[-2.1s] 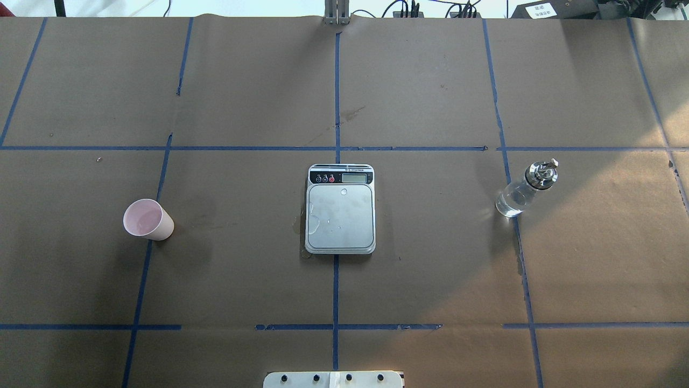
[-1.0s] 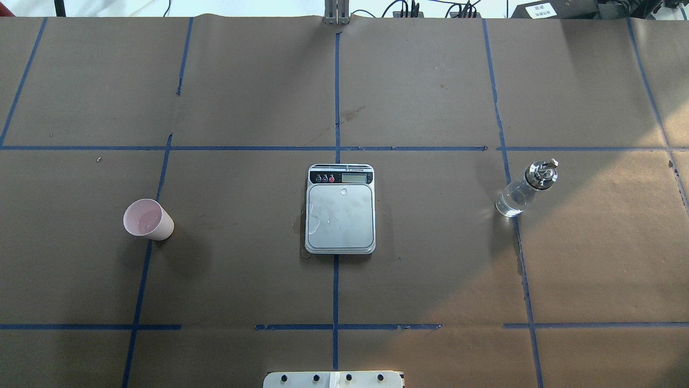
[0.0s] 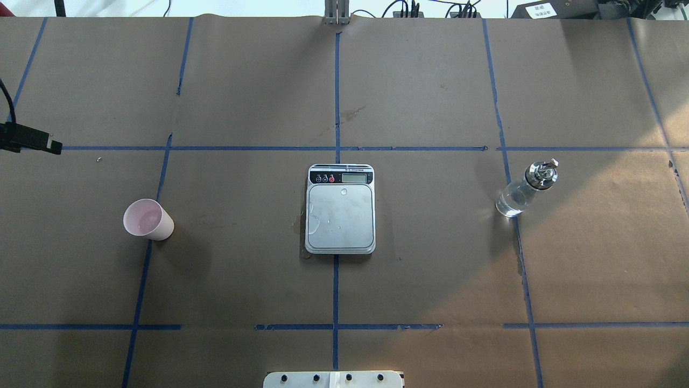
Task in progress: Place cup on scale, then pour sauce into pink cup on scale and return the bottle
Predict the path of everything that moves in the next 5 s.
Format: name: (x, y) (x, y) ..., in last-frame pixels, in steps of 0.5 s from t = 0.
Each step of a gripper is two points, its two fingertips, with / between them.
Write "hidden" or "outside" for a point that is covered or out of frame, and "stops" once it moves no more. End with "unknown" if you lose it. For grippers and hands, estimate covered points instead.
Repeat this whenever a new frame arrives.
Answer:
pink cup: (149, 220) (149, 220) (149, 220) (149, 220) (152, 216) (182, 194) (236, 173) (286, 183) (335, 193) stops
robot's left gripper: (40, 162)/(78, 164) (82, 196)/(120, 194) (101, 208)/(139, 206) (119, 213)/(145, 211) (135, 214)/(136, 214) (160, 194)/(162, 194) (257, 165)/(259, 165) (304, 182)/(306, 181) (316, 197)/(318, 196) (316, 201)/(318, 200) (298, 200)/(339, 184)

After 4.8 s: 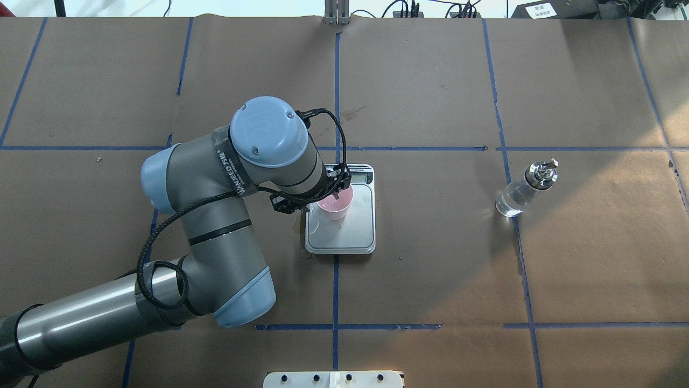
clear glass bottle with metal spout: (524, 191) (524, 191) (524, 191) (524, 191) (524, 191) (524, 191) (524, 191) (526, 190) (526, 190) (507, 178) (484, 165)
robot's left gripper: (307, 203)/(335, 191) (269, 166)/(316, 150) (186, 105)/(238, 93) (101, 75)/(155, 74) (70, 71)/(125, 74) (67, 72)/(122, 76) (68, 73)/(122, 76) (69, 73)/(123, 76) (69, 72)/(123, 75) (69, 73)/(124, 75) (53, 82)/(108, 87)
robot's right gripper: outside (662, 139)/outside (563, 182)/(614, 191) (522, 219)/(571, 226) (521, 206)/(567, 210) (507, 199)/(550, 202) (499, 200)/(541, 202) (503, 195)/(546, 197) (500, 187)/(542, 189) (491, 173)/(522, 171) (475, 164)/(506, 154)

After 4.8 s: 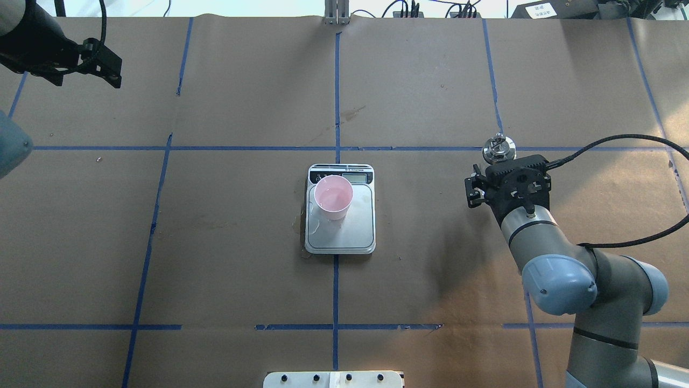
clear glass bottle with metal spout: (490, 169) (470, 159) (440, 155) (431, 151) (422, 147) (415, 142) (416, 135) (415, 136) (414, 143) (420, 141) (425, 139)
robot's left gripper: (62, 78)/(116, 81) (4, 75)/(58, 90) outside outside outside outside outside outside outside outside outside
robot's right gripper: (477, 168)/(509, 160) (464, 156)/(493, 139) (436, 159)/(460, 138) (415, 170)/(430, 149) (409, 162)/(414, 143) (416, 145)/(411, 126) (420, 136)/(408, 119) (419, 133)/(408, 116) (407, 149)/(411, 131) (393, 155)/(407, 136) (401, 160)/(428, 141)

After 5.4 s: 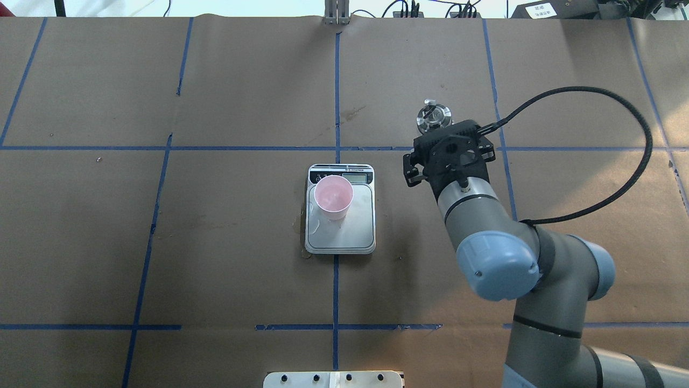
clear glass bottle with metal spout: (430, 138) (480, 139) (517, 149) (525, 162) (525, 170) (524, 174) stops
robot's right gripper: (420, 143)/(452, 132) (468, 134)/(499, 134) (497, 147)/(526, 149) (512, 156)/(541, 157) (504, 166)/(534, 166) (507, 167)/(536, 167) (503, 169)/(541, 169) (503, 184)/(544, 183) (542, 216)/(584, 211) (596, 207)/(643, 200) outside

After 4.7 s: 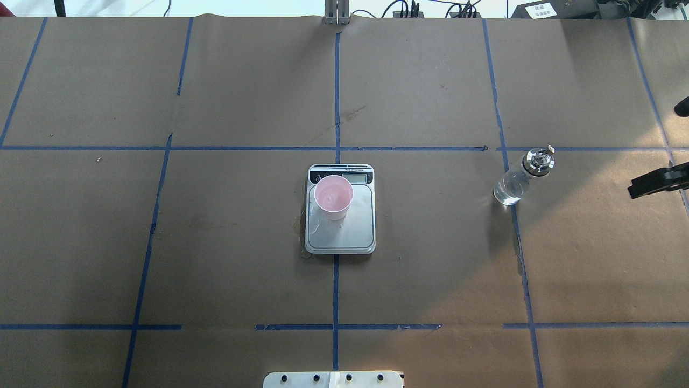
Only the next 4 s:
robot's right gripper: (630, 195)/(677, 186) outside outside outside outside outside outside stops

